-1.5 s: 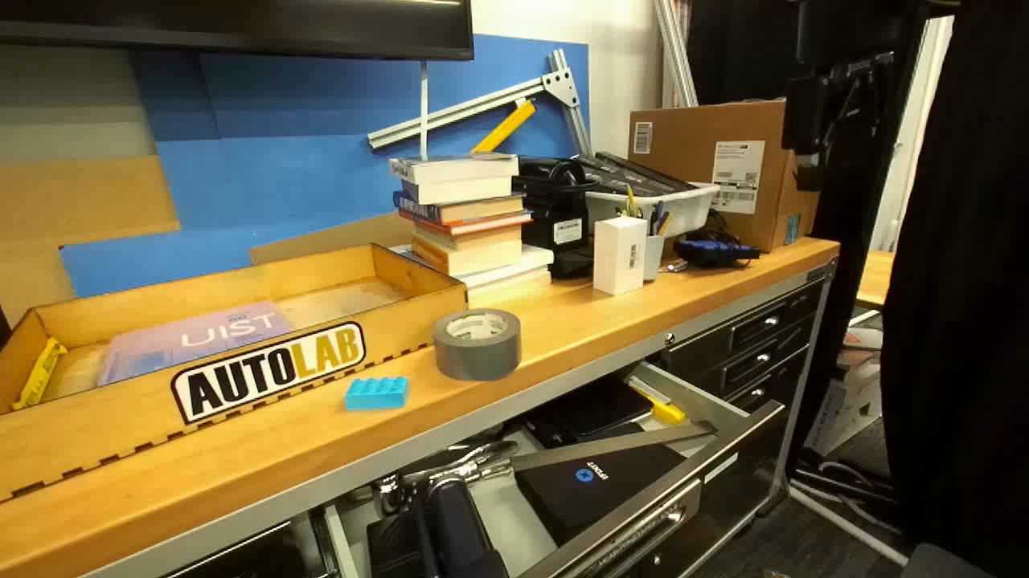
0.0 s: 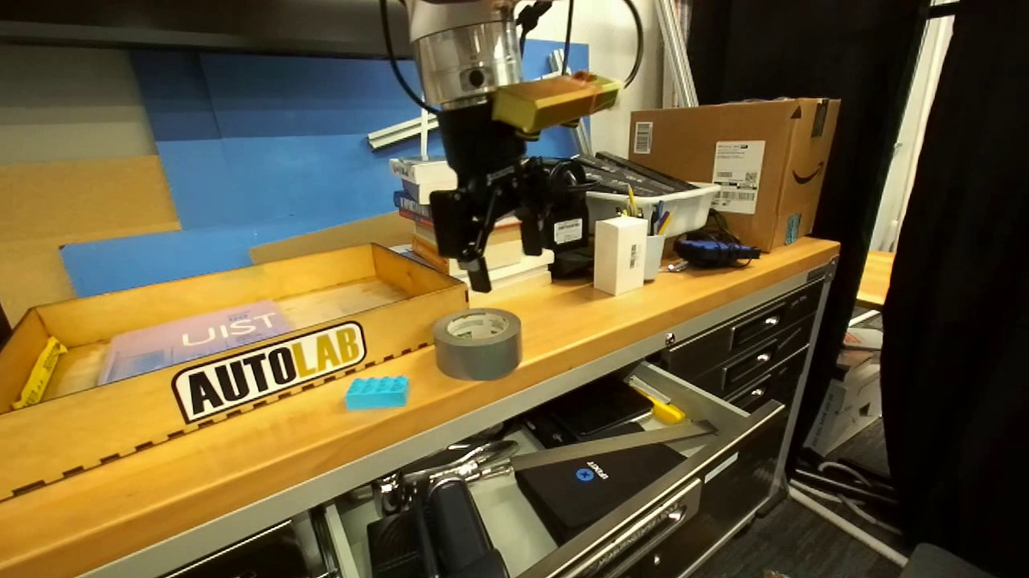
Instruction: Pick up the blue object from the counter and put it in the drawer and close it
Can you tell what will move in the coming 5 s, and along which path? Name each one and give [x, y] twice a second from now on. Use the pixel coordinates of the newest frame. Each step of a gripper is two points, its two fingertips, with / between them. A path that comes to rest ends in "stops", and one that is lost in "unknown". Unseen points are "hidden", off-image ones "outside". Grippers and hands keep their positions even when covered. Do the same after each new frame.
blue toy brick: [376, 392] [376, 392] [376, 392] [376, 392] [387, 382] [444, 389] [507, 399] [570, 409] [598, 459] stops
gripper: [533, 255]/[486, 288] [450, 311]/[400, 338] [411, 351]/[366, 382] [405, 365]/[364, 401] [406, 372]/[382, 395] [429, 367]/[417, 382] [499, 384]/[484, 399] [578, 406]/[562, 418] [639, 418]/[602, 446] [721, 457]/[674, 502] [726, 505]/[689, 553]

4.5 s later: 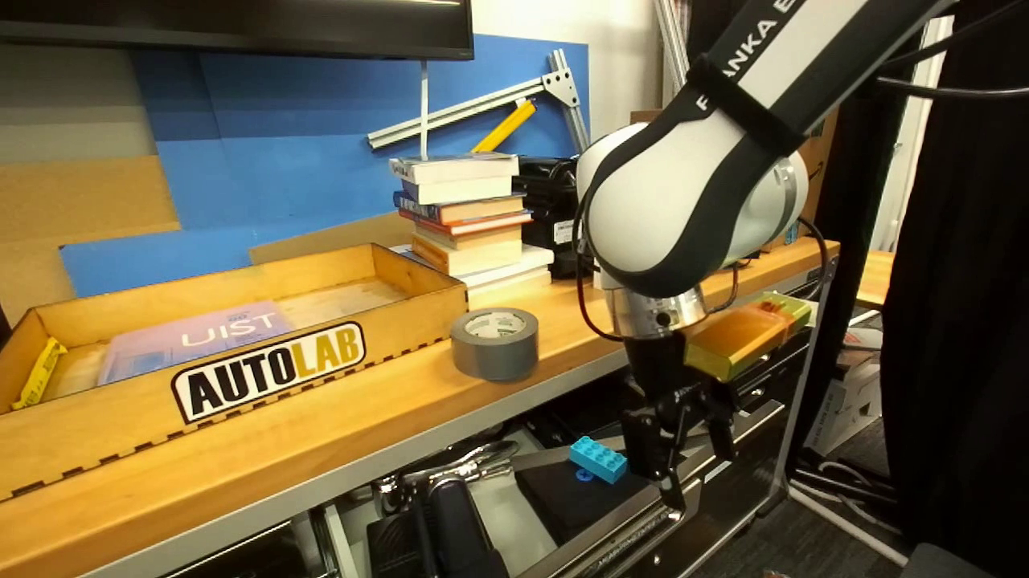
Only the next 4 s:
blue toy brick: [598, 459] [597, 458] [580, 445] [563, 430] hidden hidden hidden hidden hidden
black tool drawer with metal handle: [556, 490] [555, 488] [537, 477] [508, 458] [485, 444] [481, 441] [478, 439] stops
gripper: [724, 460]/[678, 505] [725, 506]/[688, 553] [702, 493]/[655, 529] [670, 473]/[607, 489] [637, 446]/[572, 448] [639, 452]/[573, 457] [645, 462]/[580, 472] [643, 468]/[578, 467] [652, 447]/[586, 451]

